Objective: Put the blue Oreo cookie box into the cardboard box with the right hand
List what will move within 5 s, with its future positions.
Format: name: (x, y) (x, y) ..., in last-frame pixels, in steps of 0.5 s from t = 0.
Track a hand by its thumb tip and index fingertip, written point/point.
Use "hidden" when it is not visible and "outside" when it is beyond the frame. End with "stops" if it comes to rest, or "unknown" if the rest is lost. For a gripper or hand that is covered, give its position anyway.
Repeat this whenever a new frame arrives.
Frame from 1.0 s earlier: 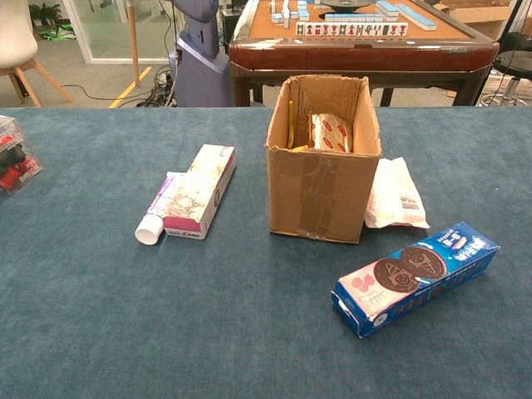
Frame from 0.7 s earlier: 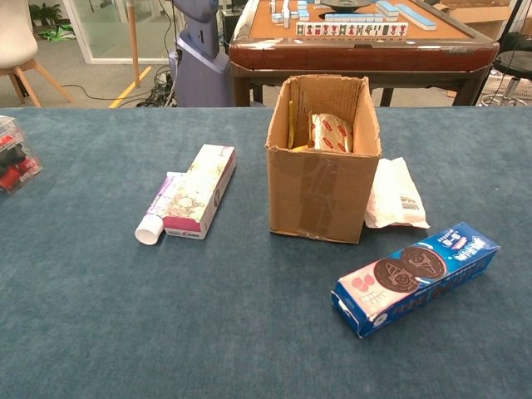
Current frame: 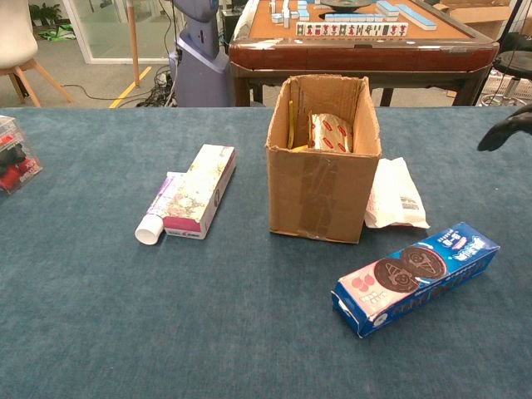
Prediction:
blue Oreo cookie box: (416, 278) (416, 278) (416, 278) (416, 272) (424, 232) (453, 132) (457, 20) (446, 15) (414, 46) (387, 71) (344, 102)
right robot hand: (530, 223)/(480, 148) (477, 283)/(411, 215) (459, 296)/(397, 233) (444, 286)/(403, 241) (450, 247)/(419, 205) (482, 150)/(446, 106) (495, 35)/(453, 0) (480, 29)/(436, 0) (431, 63)/(402, 17) (404, 86)/(375, 44) (378, 95)/(336, 43)

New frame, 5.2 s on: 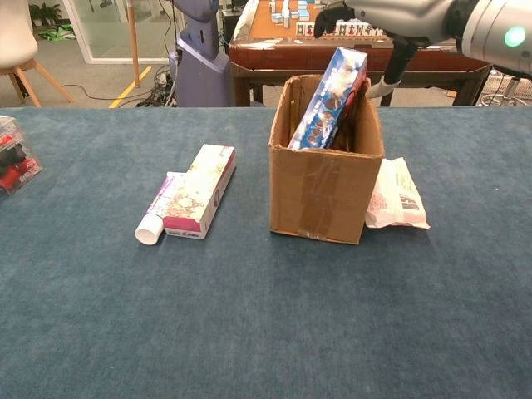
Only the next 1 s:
right robot hand: (367, 95)/(317, 36) (408, 79)/(374, 0) outside

